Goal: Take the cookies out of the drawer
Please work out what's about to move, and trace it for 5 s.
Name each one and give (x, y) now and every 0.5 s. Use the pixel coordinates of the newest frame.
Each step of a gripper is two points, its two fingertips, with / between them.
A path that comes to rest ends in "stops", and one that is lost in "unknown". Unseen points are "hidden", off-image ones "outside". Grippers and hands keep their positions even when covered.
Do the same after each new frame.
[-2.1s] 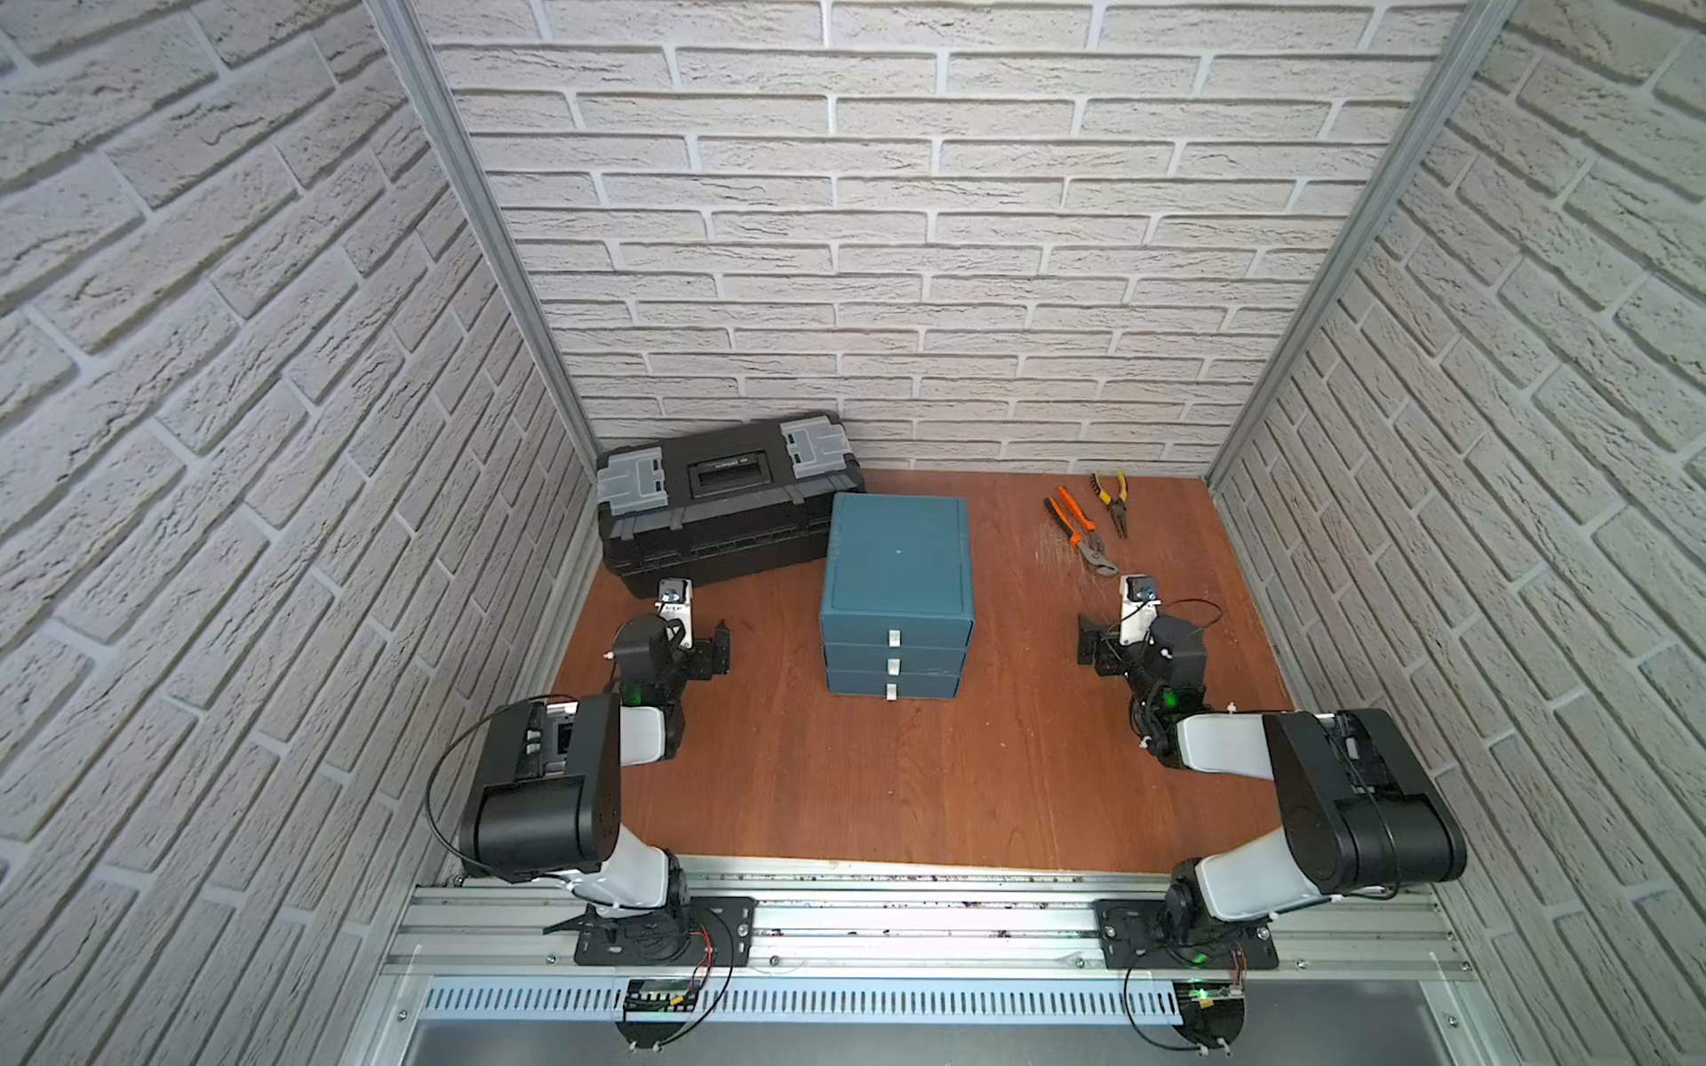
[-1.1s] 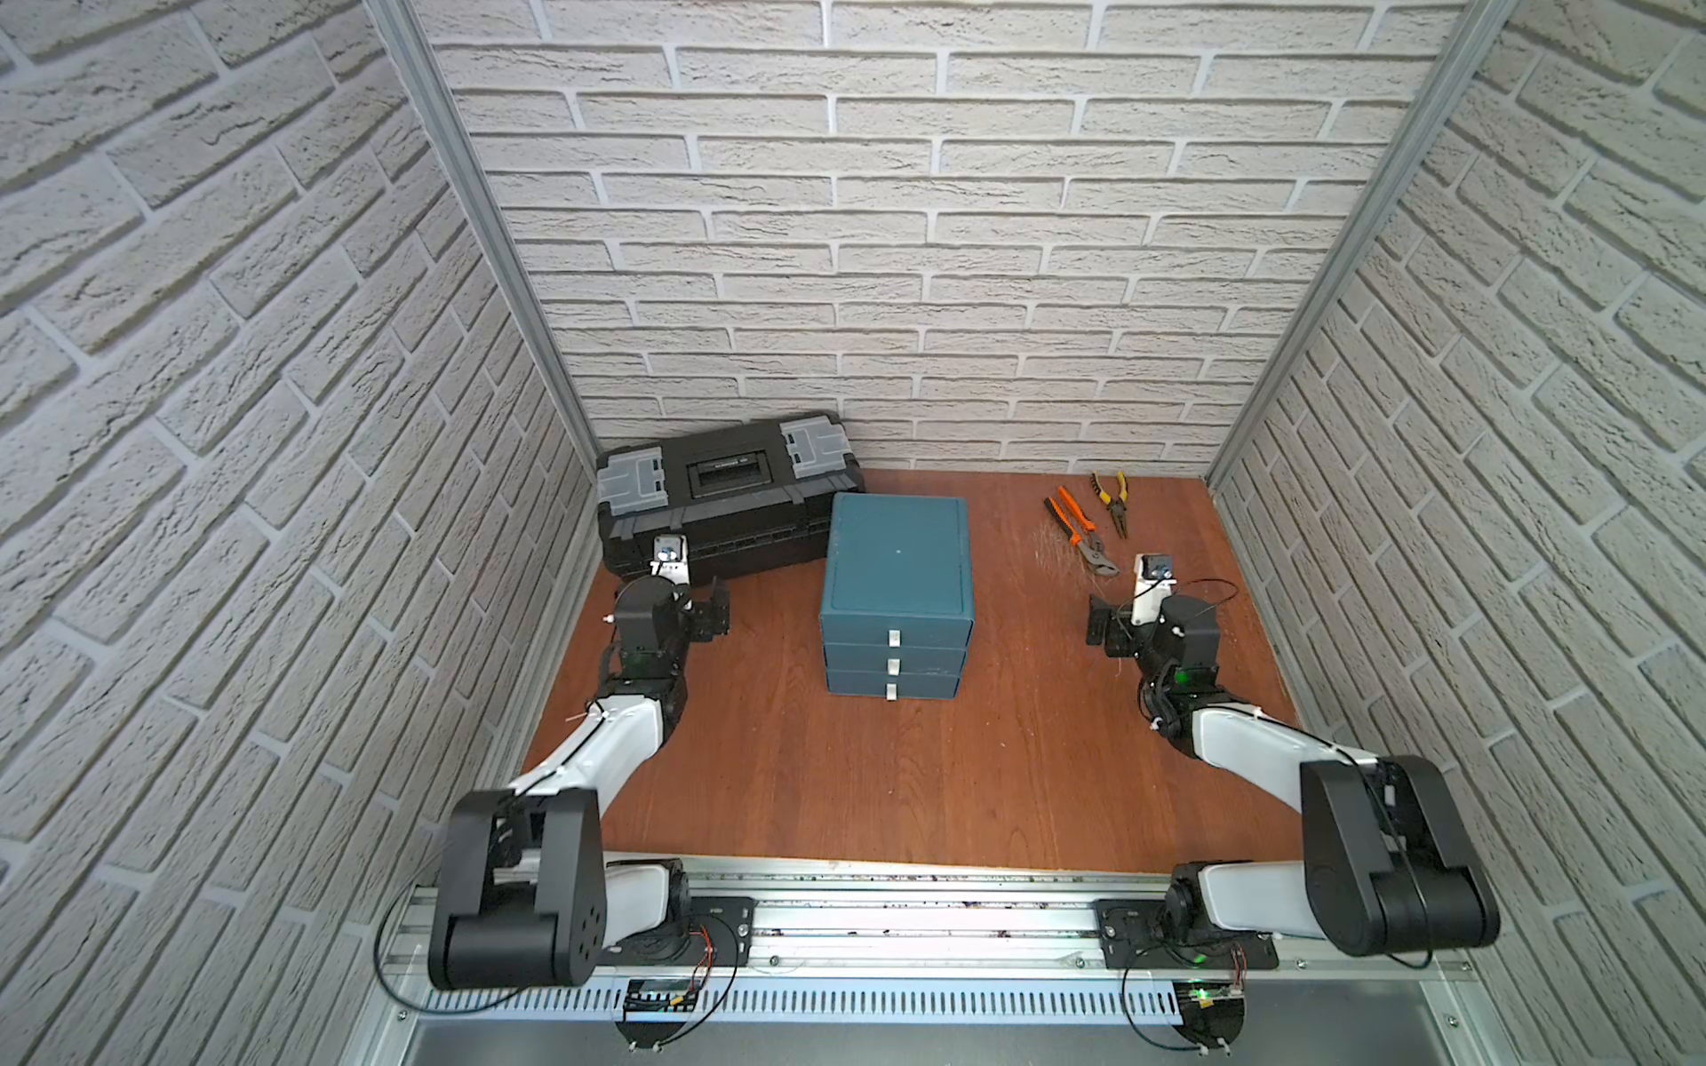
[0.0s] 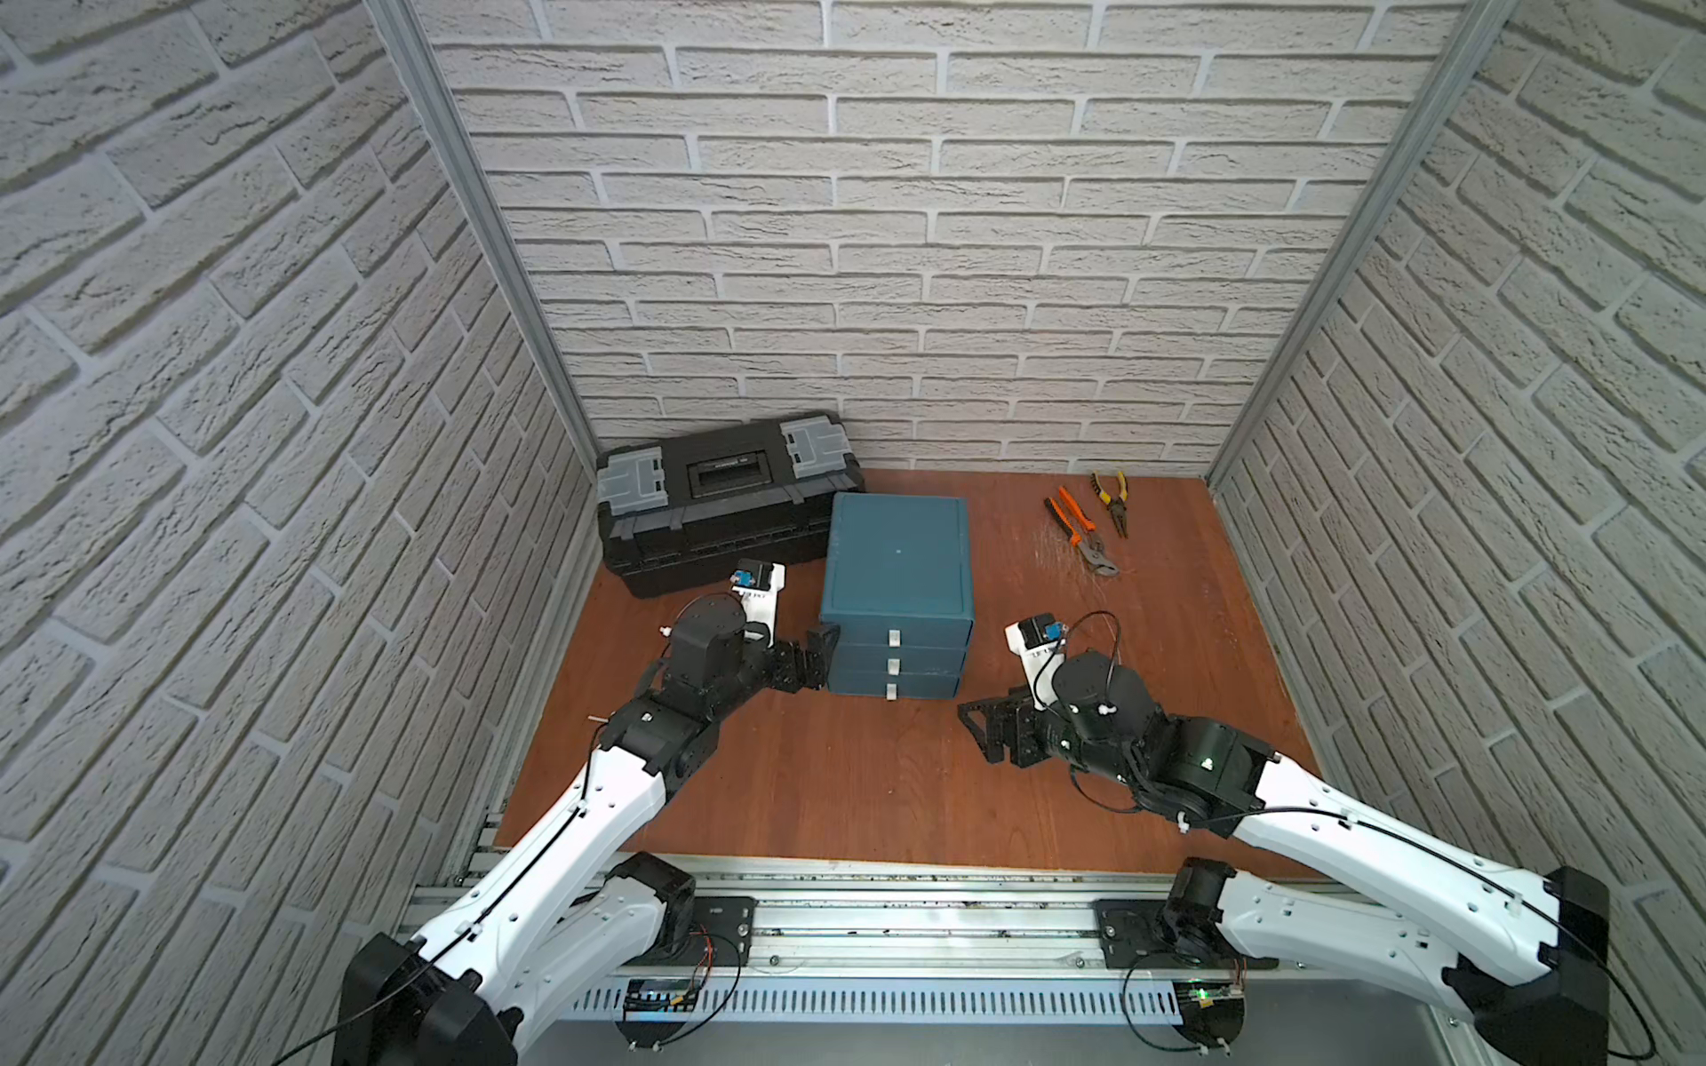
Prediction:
teal drawer cabinet: (896, 594) (912, 586) (941, 589) stops
teal drawer with white tab: (896, 578) (912, 570) (944, 573) (946, 573) (946, 573) (946, 573) (950, 586) (959, 610) stops
robot's left gripper: (774, 619)/(835, 630) (838, 593)/(893, 615) (855, 592)/(913, 618) (852, 567)/(910, 584) (857, 566)/(914, 582) (856, 565)/(914, 578) (862, 567)/(918, 576) (863, 558)/(920, 568) (862, 561)/(919, 571) (843, 536)/(905, 548) (807, 522)/(874, 532)
robot's right gripper: (961, 710)/(1010, 695) (916, 697)/(965, 682) (946, 653)/(993, 646) (951, 636)/(980, 634) (951, 642)/(969, 641) (956, 634)/(958, 634) (960, 647)/(963, 647) (982, 677)/(984, 677) (986, 690)/(998, 689) (1019, 698)/(1053, 694) (1011, 622)/(1050, 612)

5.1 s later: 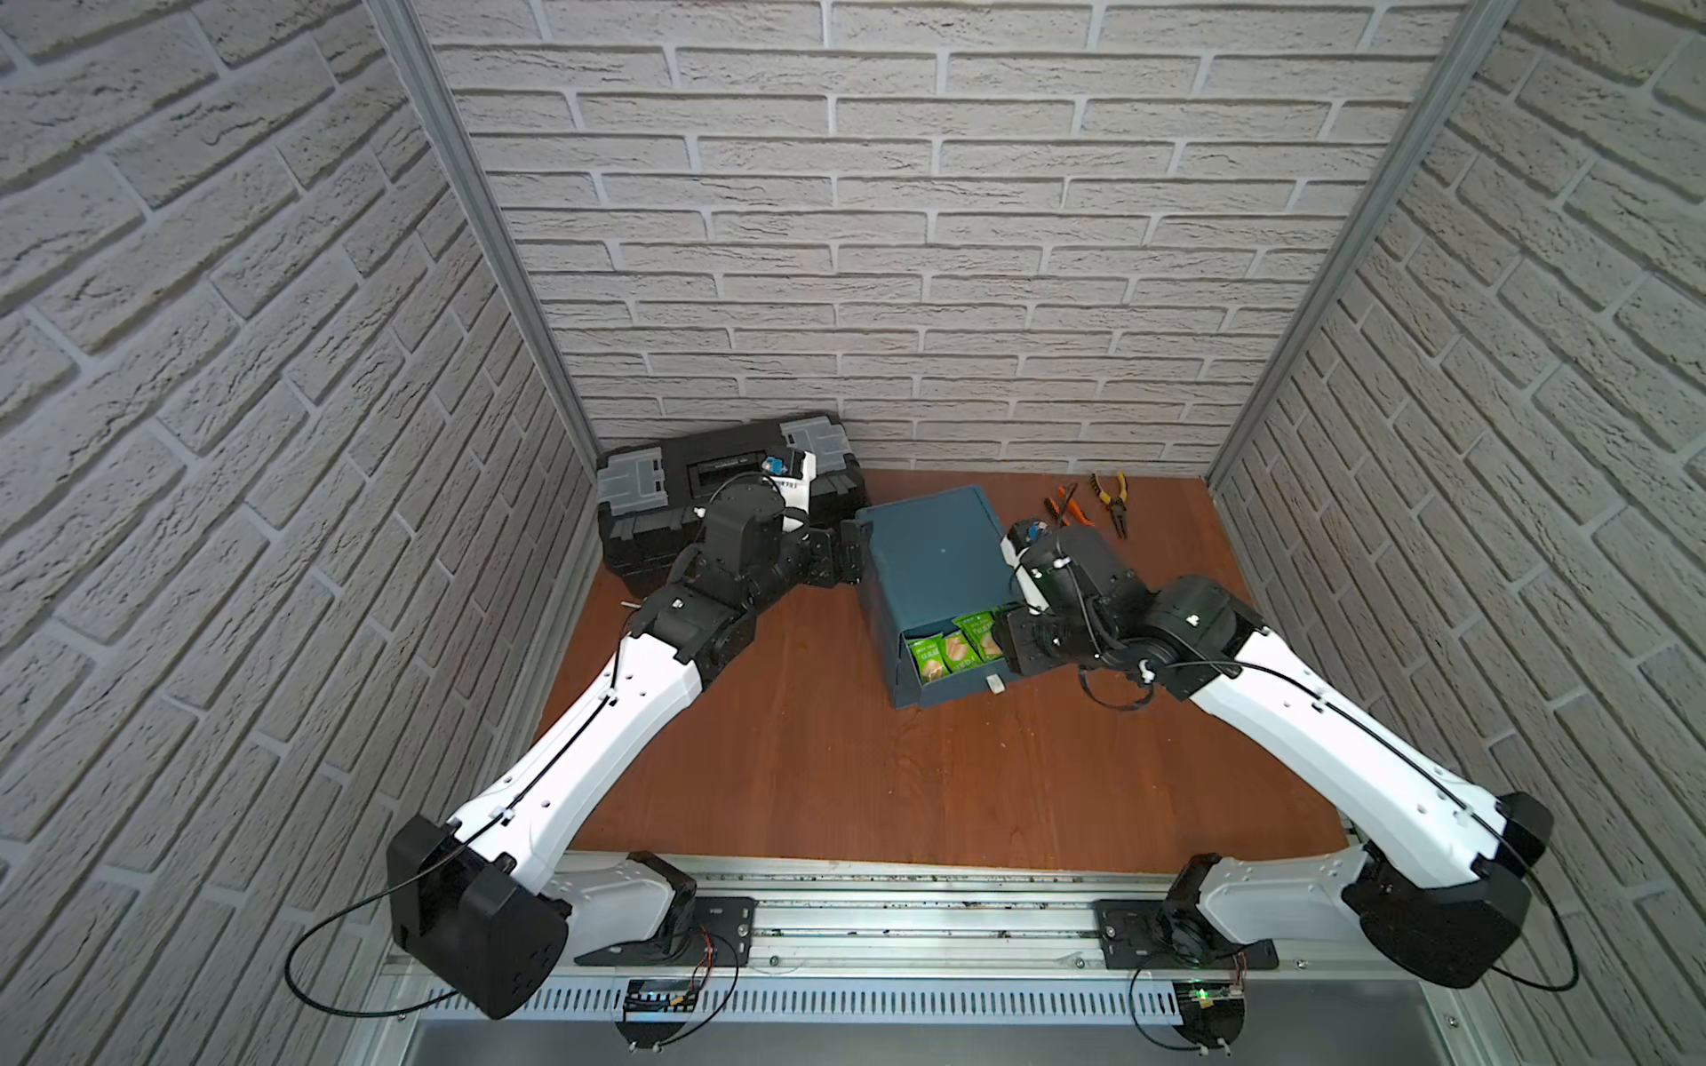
green cookie packet: (957, 648) (957, 648) (957, 648) (958, 650) (960, 653) (961, 660) (962, 664) (964, 664) (968, 664) (980, 665) (995, 664)
green cookie packet: (928, 658) (928, 658) (928, 658) (929, 659) (930, 661) (932, 668) (933, 672) (933, 672) (939, 672) (952, 669) (966, 666)
robot's left gripper: (800, 517)/(867, 525) (824, 505)/(885, 505) (842, 499)/(901, 496) (859, 514)/(914, 507) (858, 512)/(912, 502) (868, 504)/(920, 492) (861, 504)/(913, 492) (862, 505)/(914, 492) (864, 497)/(915, 485) (860, 493)/(911, 481) (863, 469)/(915, 457)
robot's right gripper: (996, 631)/(1034, 619) (973, 584)/(1008, 575) (978, 623)/(1013, 615) (974, 648)/(1009, 638) (965, 663)/(999, 651) (969, 671)/(1004, 659) (941, 655)/(973, 648) (923, 659)/(952, 652) (931, 655)/(938, 653) (951, 655)/(956, 654) (966, 643)/(972, 642)

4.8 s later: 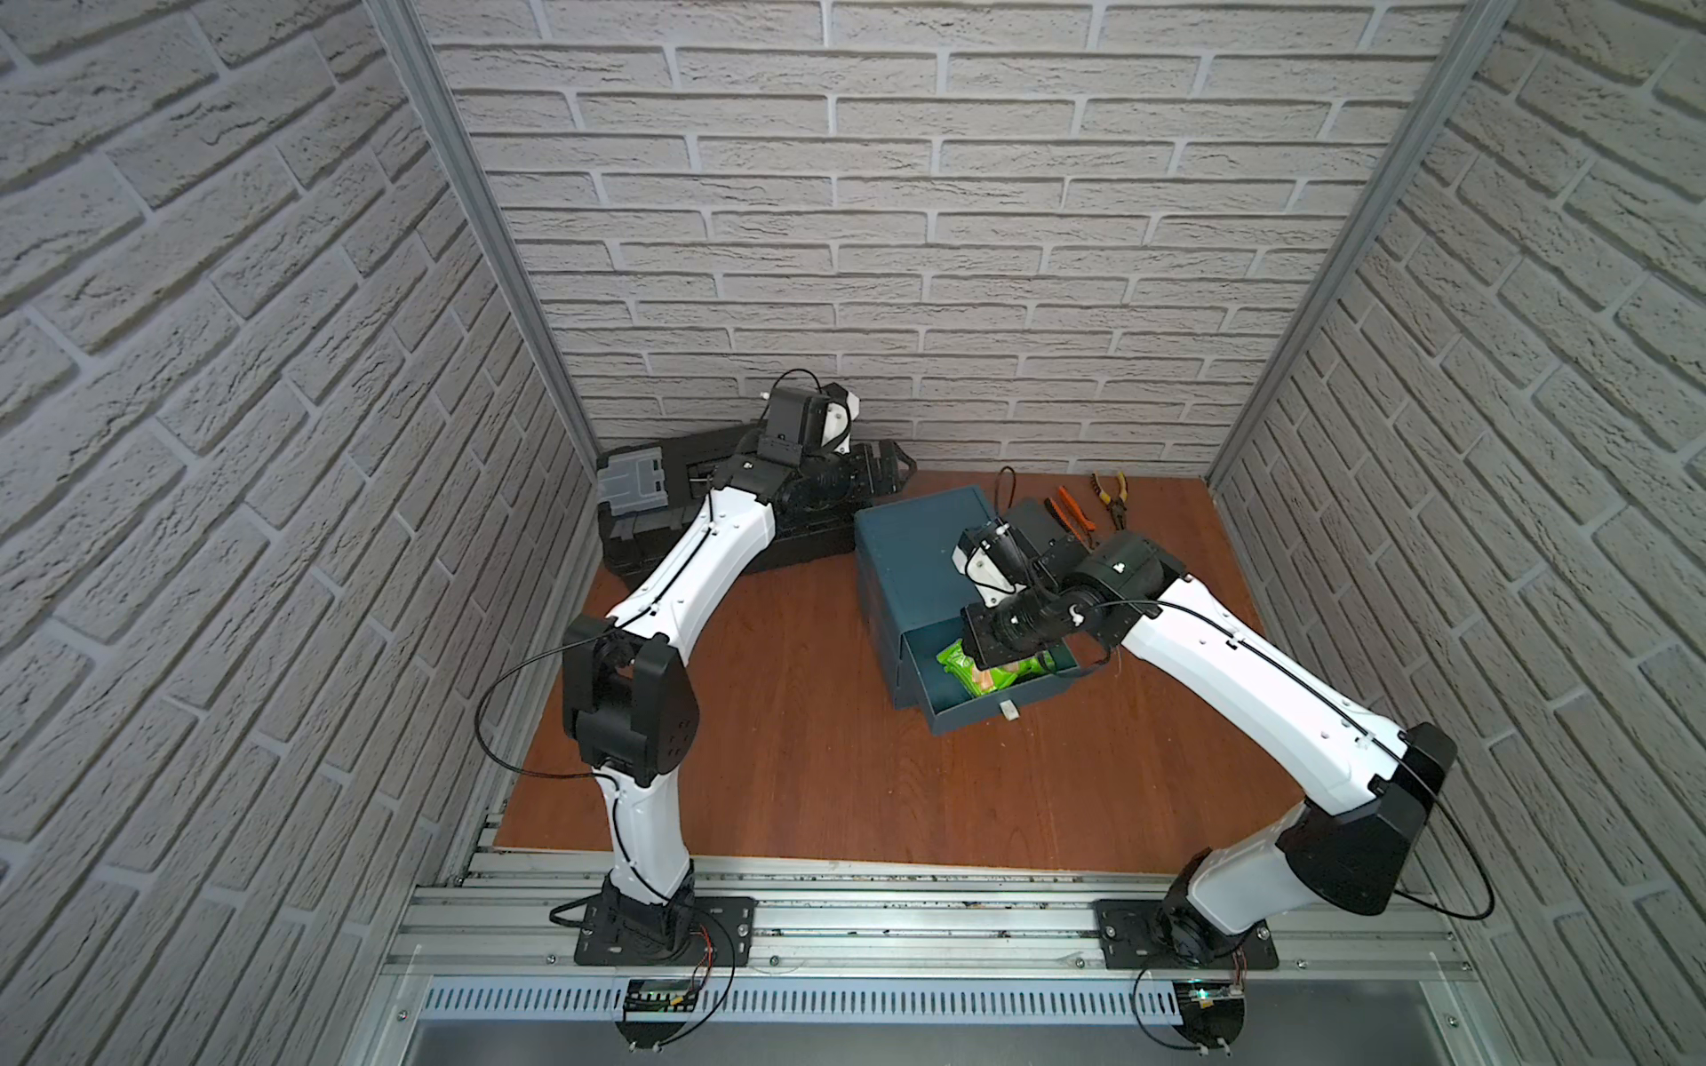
green cookie packet: (994, 666) (997, 661) (1013, 613) (1119, 616) (1113, 636) (1107, 656) (1101, 677) stops
robot's right gripper: (966, 648)/(972, 647) (969, 642)/(974, 640) (1010, 589)/(1015, 588) (1116, 589)/(1122, 590) (1103, 644)/(1108, 645) (1084, 650)/(1106, 657) (1117, 580)/(1147, 587) (1027, 580)/(1059, 577) (980, 656)/(1014, 647) (956, 677)/(998, 663) (948, 686)/(990, 667)

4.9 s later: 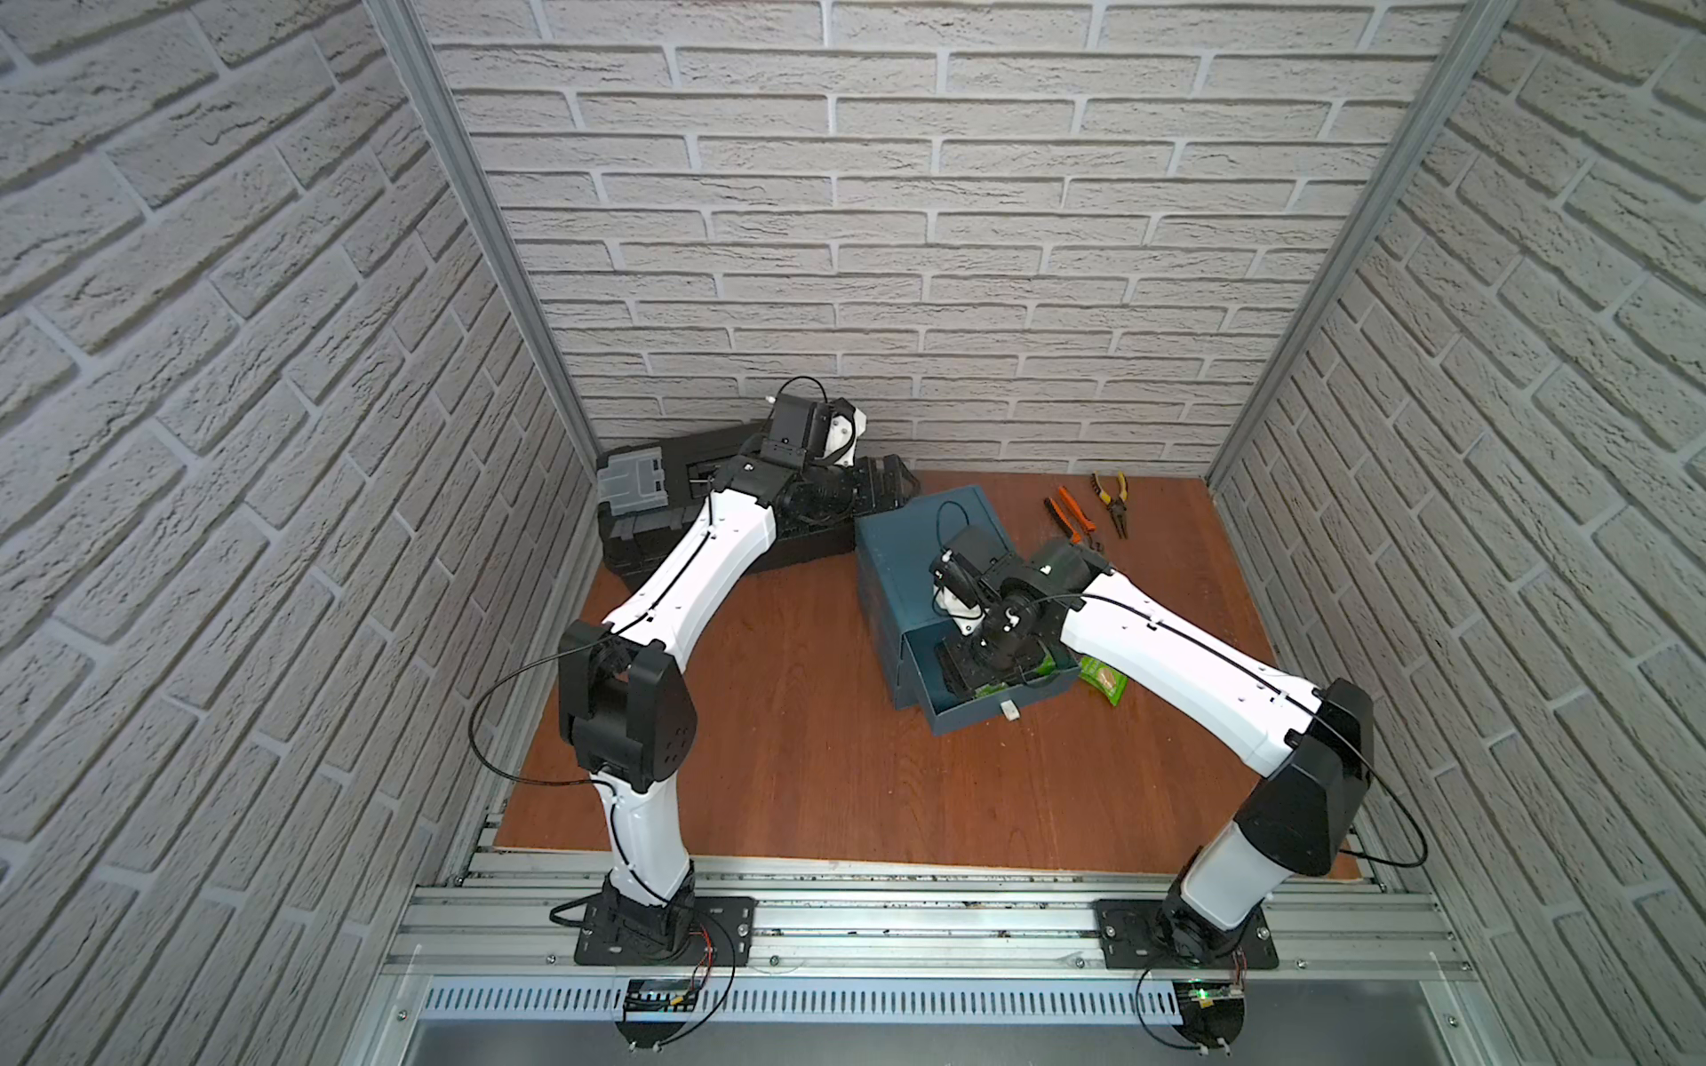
green cookie packet: (984, 677) (982, 675) (991, 674) (1003, 660) (1024, 601) (1112, 613) (1093, 653) (1082, 674) hidden hidden hidden
robot's left gripper: (868, 500)/(921, 487) (870, 499)/(922, 487) (872, 496)/(924, 484) (874, 486)/(926, 473) (873, 486)/(925, 475) (890, 505)/(945, 499) (858, 557)/(924, 564) (844, 620)/(911, 628) (887, 606)/(948, 617) (876, 623)/(936, 633) (840, 637)/(900, 640)
robot's right gripper: (950, 685)/(993, 667) (954, 681)/(982, 668) (963, 672)/(986, 660) (973, 664)/(995, 652) (1009, 588)/(1035, 581) (1098, 601)/(1123, 599) (1071, 636)/(1093, 636) (1052, 661)/(1087, 661) (1080, 597)/(1121, 599) (1057, 580)/(1099, 576) (1004, 635)/(1039, 625)

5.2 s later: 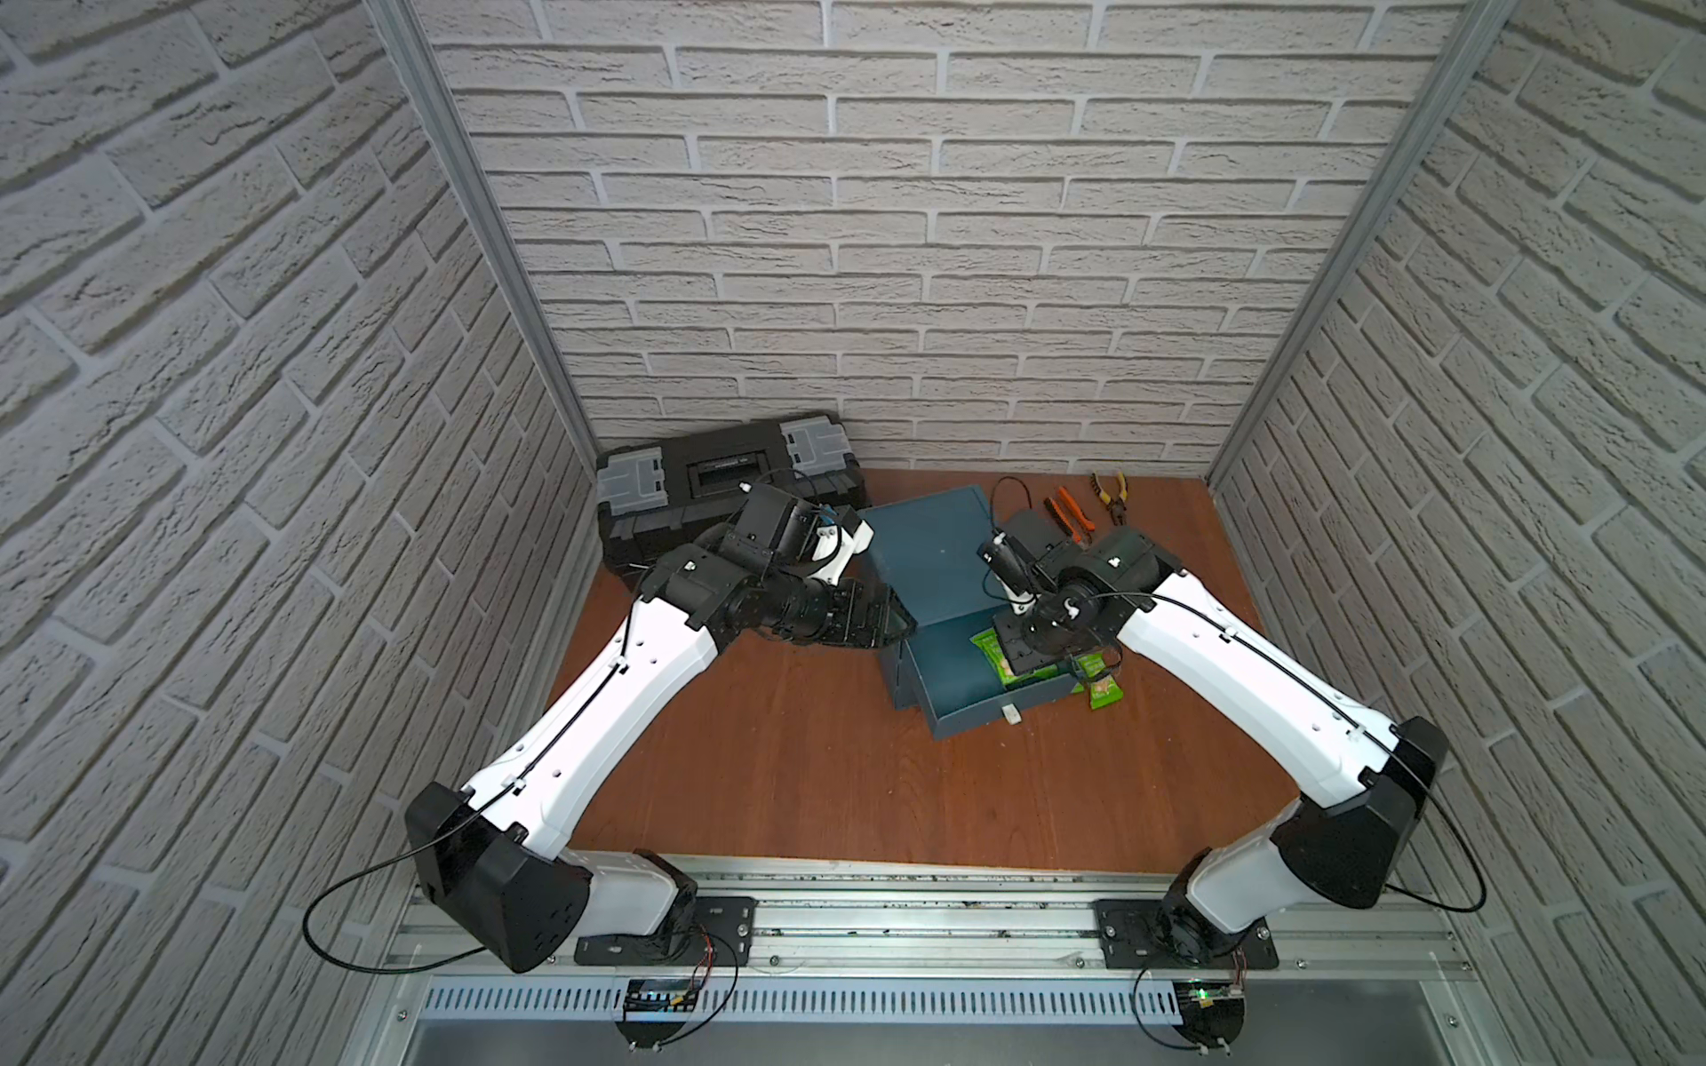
green cookie packet: (1029, 653) (1026, 656) (1008, 653) (1013, 639) (1030, 608) (1070, 574) (1117, 602) (1132, 650) (1127, 669) stops
robot's left gripper: (856, 627)/(913, 628) (859, 625)/(915, 627) (857, 620)/(914, 623) (860, 612)/(916, 616) (869, 592)/(925, 597) (875, 566)/(931, 572) (893, 549)/(949, 551) (905, 549)/(960, 550) (911, 546)/(966, 546) (872, 535)/(926, 531) (828, 563)/(883, 556)
robot's right gripper: (1011, 652)/(1044, 641) (1003, 657)/(1029, 647) (996, 643)/(999, 642) (1004, 645)/(1007, 644) (1020, 623)/(1023, 622) (1063, 573)/(1066, 573) (1124, 587)/(1127, 587) (1130, 636)/(1133, 635) (1114, 664)/(1129, 662) (1113, 626)/(1147, 627) (1084, 603)/(1123, 607)

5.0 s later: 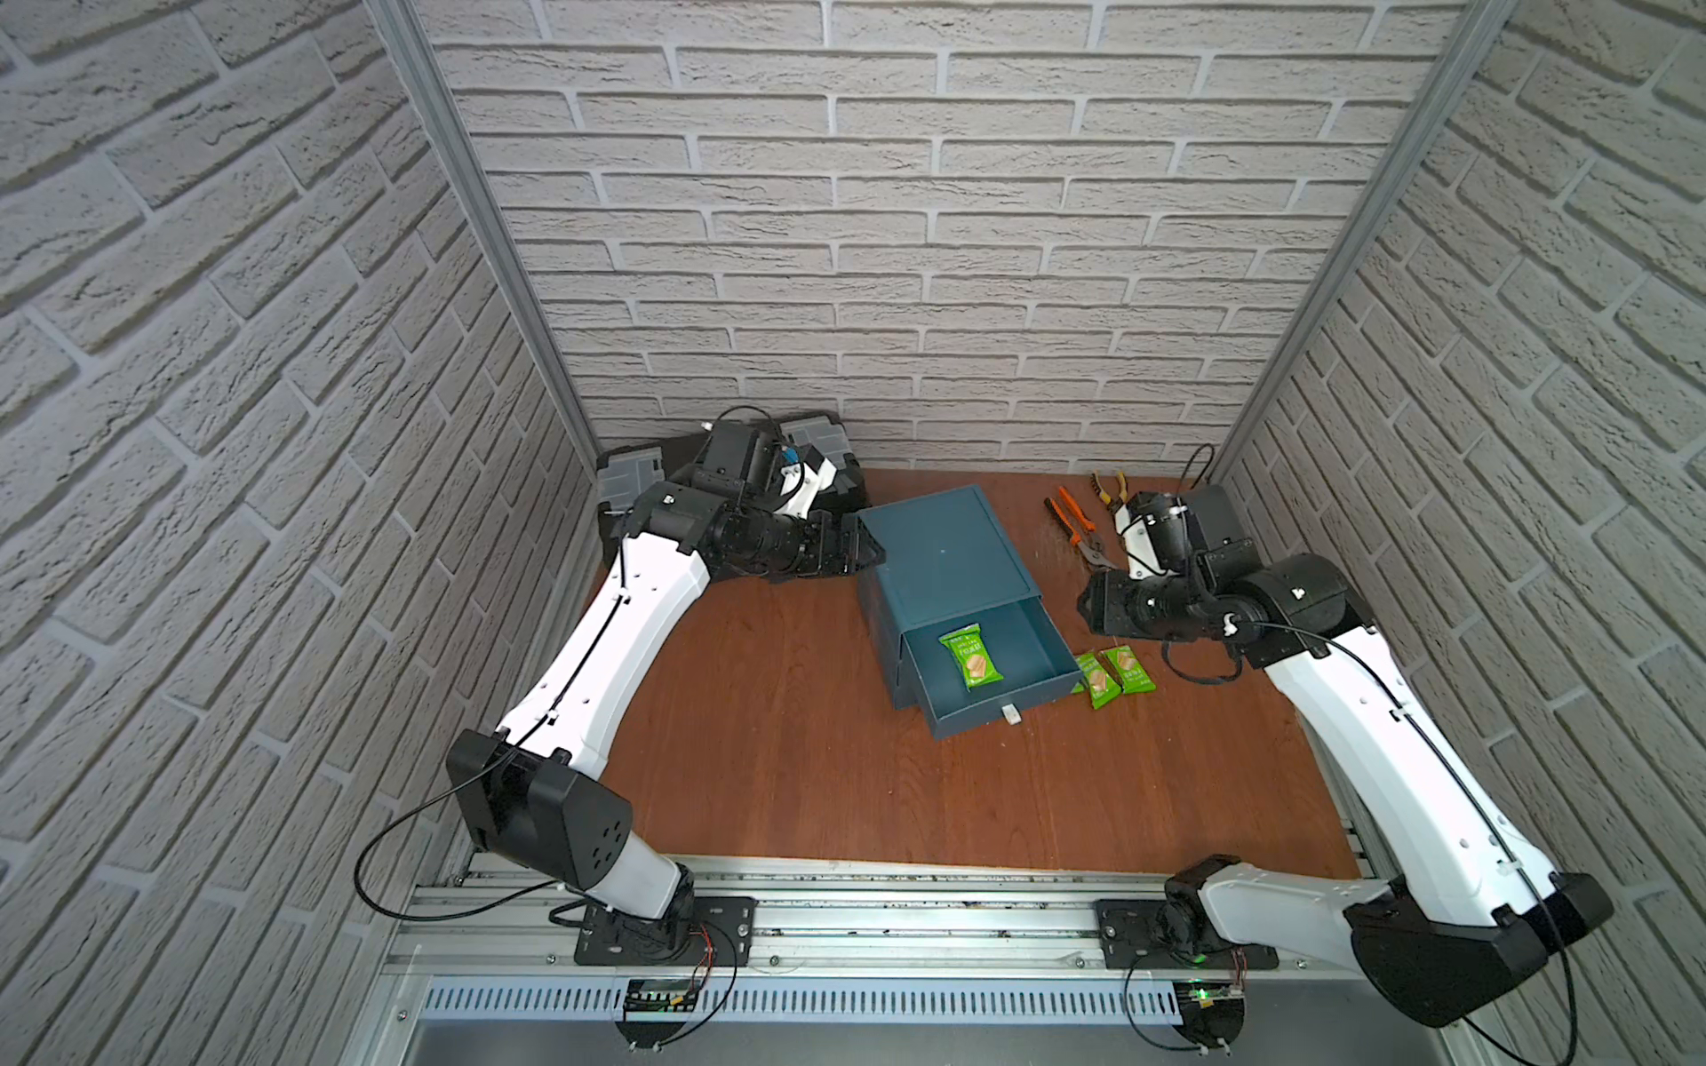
green cookie packet: (970, 656) (970, 656) (975, 658) (976, 658) (976, 658) (976, 652) (976, 635) (1040, 585) (1105, 582) (1091, 631) hidden
robot's left gripper: (828, 563)/(883, 557) (829, 583)/(885, 575) (832, 578)/(888, 570) (836, 576)/(891, 568) (840, 568)/(894, 560) (855, 560)/(909, 551) (868, 540)/(921, 531) (902, 525)/(956, 521) (908, 516)/(961, 511) (953, 540)/(1009, 542) (927, 542)/(985, 542)
robot's right gripper: (1084, 603)/(1123, 607) (977, 615)/(1019, 610) (952, 664)/(997, 650) (953, 679)/(997, 659) (955, 677)/(985, 663) (969, 675)/(991, 663) (975, 663)/(996, 652) (1030, 602)/(1052, 596) (1111, 580)/(1132, 579) (1066, 638)/(1082, 640) (1028, 669)/(1044, 671)

